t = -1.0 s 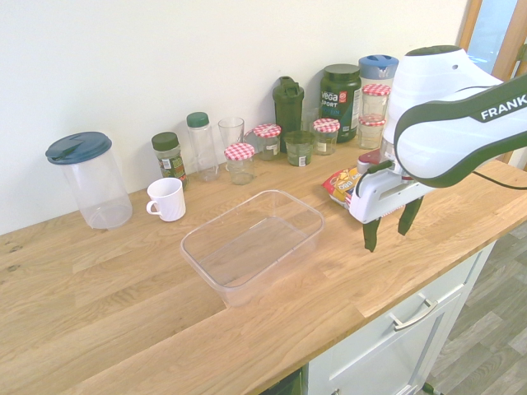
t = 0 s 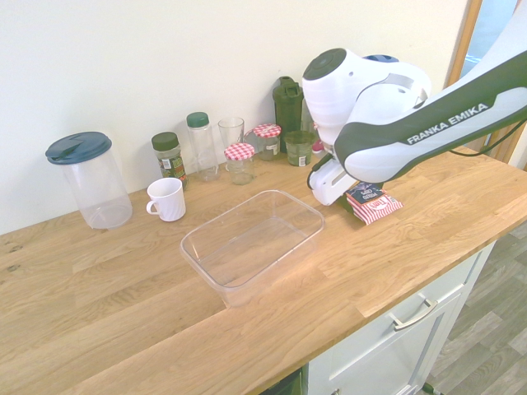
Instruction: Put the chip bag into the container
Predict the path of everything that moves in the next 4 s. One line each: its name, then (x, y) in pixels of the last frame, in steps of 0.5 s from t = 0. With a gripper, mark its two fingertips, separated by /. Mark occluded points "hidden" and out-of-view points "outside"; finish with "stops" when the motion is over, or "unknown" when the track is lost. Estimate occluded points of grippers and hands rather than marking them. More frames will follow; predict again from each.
red striped chip bag: (362, 195) (362, 195) (362, 195) (363, 195) (364, 194) (360, 183) (348, 160) (294, 152) (244, 206)
robot gripper: (353, 214)/(384, 193) (356, 217)/(385, 196) (358, 220)/(386, 198) (361, 221)/(385, 201) (368, 215)/(380, 204) (369, 197)/(373, 193) (359, 166)/(363, 163) (302, 156)/(307, 153) (249, 213)/(254, 210)

